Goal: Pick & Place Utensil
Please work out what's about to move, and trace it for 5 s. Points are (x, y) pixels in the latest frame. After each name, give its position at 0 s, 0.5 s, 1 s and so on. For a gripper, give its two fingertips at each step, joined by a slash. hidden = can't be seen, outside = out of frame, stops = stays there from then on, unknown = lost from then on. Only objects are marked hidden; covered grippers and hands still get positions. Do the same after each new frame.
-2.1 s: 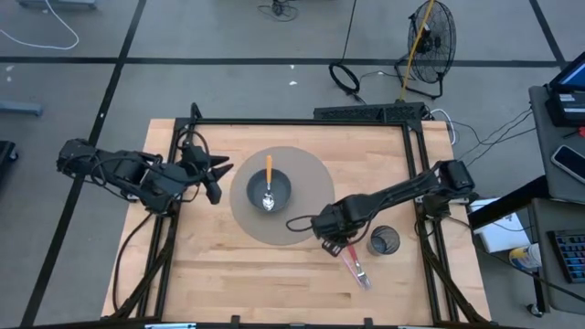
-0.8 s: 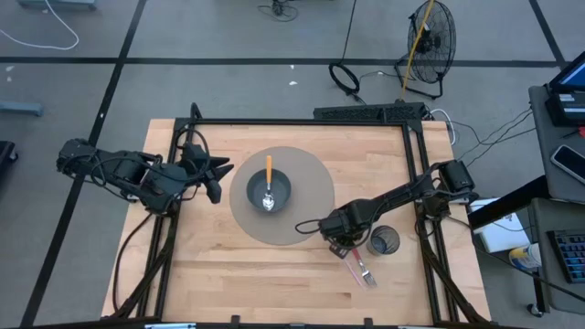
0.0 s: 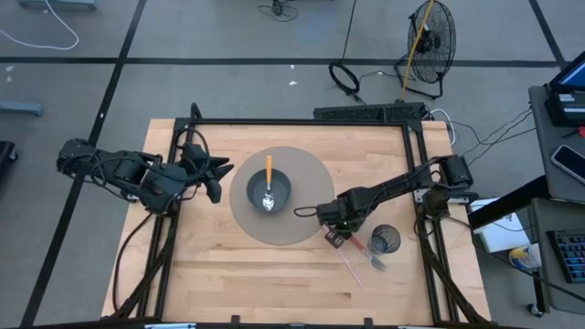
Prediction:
red-handled fork: (364, 250) (343, 221) (328, 204) (325, 199) (323, 196) stops
robot's right gripper: (345, 229)/(348, 226) (328, 207)/(331, 205) (316, 188)/(319, 186) (312, 179)/(318, 177) (319, 197)/(326, 194) (314, 197)/(320, 194) (311, 187)/(315, 182) (321, 190)/(325, 185) (325, 198)/(330, 192) (324, 204)/(331, 197) (325, 204)/(329, 200)

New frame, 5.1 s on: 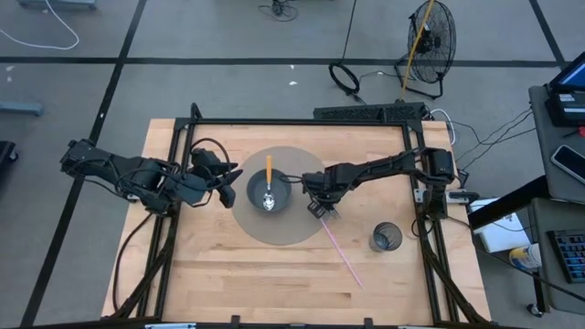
red-handled fork: (324, 194) (324, 192) (323, 188) (320, 179) (317, 164) (311, 167) (295, 174) stops
robot's left gripper: (239, 164)/(243, 170) (239, 164)/(243, 170) (239, 164)/(243, 170) (241, 165)/(245, 170) (243, 163)/(247, 169) (246, 165)/(250, 171) (268, 173)/(270, 180) (276, 161)/(280, 174) (291, 162)/(293, 178) (297, 166)/(298, 176) (297, 168)/(297, 171)
robot's right gripper: (325, 203)/(328, 200) (326, 201)/(327, 200) (326, 197)/(327, 196) (318, 181)/(318, 181) (320, 170)/(320, 169) (316, 172)/(317, 171) (299, 180)/(299, 179) stops

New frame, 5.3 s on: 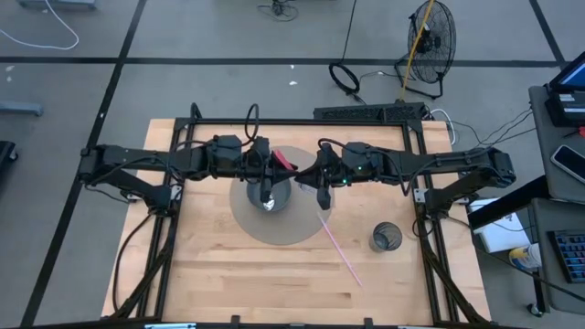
red-handled fork: (294, 173) (295, 172) (292, 172) (278, 175) (264, 176) (258, 173) (259, 175) (261, 178) (264, 181) (268, 184) (268, 185)
robot's left gripper: (297, 167)/(297, 170) (297, 165)/(297, 168) (295, 166)/(296, 169) (281, 171)/(283, 174) (266, 166)/(267, 169) (262, 173)/(264, 174) (263, 179)/(264, 180) (264, 179)/(265, 180) (266, 181)/(267, 182) (272, 184)/(273, 185) (270, 184)/(273, 187)
robot's right gripper: (295, 179)/(295, 178) (296, 182)/(297, 174) (299, 180)/(304, 166) (306, 187)/(313, 171) (306, 187)/(313, 171) (306, 187)/(313, 171) (306, 185)/(313, 170) (306, 183)/(314, 169) (303, 187)/(310, 174) stops

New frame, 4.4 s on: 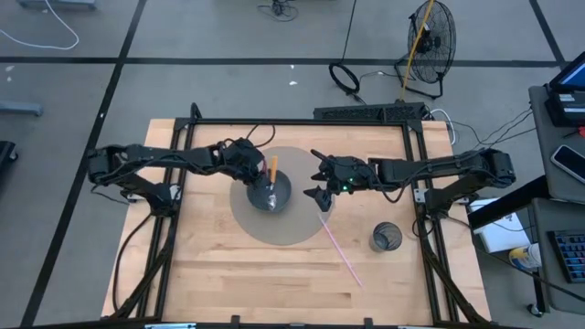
robot's left gripper: (269, 183)/(271, 185) (270, 185)/(273, 187) (270, 184)/(273, 187) (265, 184)/(272, 189) (259, 181)/(267, 187) (245, 172)/(252, 178) stops
robot's right gripper: (304, 191)/(311, 178) (304, 191)/(311, 178) (304, 190)/(311, 177) (304, 191)/(311, 177) (304, 191)/(311, 178) (304, 193)/(310, 180) (319, 195)/(321, 180) (364, 208)/(369, 194) (387, 219)/(394, 208) (387, 224)/(396, 212) (388, 232)/(395, 219)

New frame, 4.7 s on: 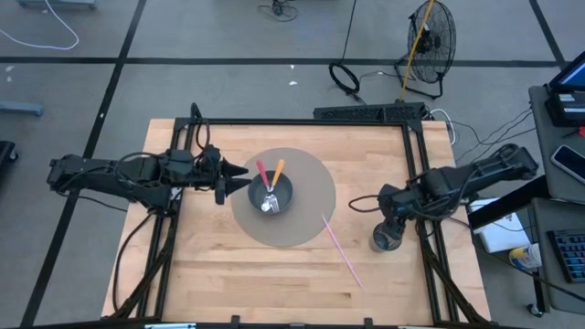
translucent grey cup: (386, 238) (386, 238) (386, 238) (386, 239) (386, 240) (384, 239) (375, 229) (356, 210) (333, 193) (321, 190) (315, 187)
robot's right gripper: (388, 227)/(396, 215) (391, 235)/(398, 223) (391, 235)/(396, 227) (392, 232)/(394, 229) (393, 230)/(393, 230) (392, 231)/(392, 230) (382, 221)/(382, 221) (368, 201)/(368, 201) (340, 180)/(341, 180) (326, 178)/(327, 178) (322, 177)/(322, 177)

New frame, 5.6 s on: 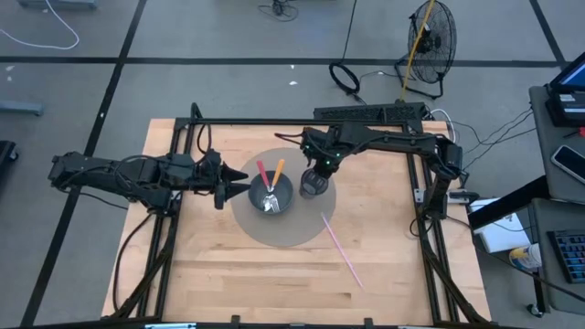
robot's right gripper: (319, 176)/(320, 175) (324, 180)/(324, 179) (322, 182)/(322, 181) (324, 184)/(324, 184) (320, 185)/(320, 184) (316, 179)/(317, 179) (317, 182)/(317, 182) (314, 185)/(317, 181) (310, 187)/(315, 182) (309, 181)/(315, 174) (319, 163)/(324, 156)

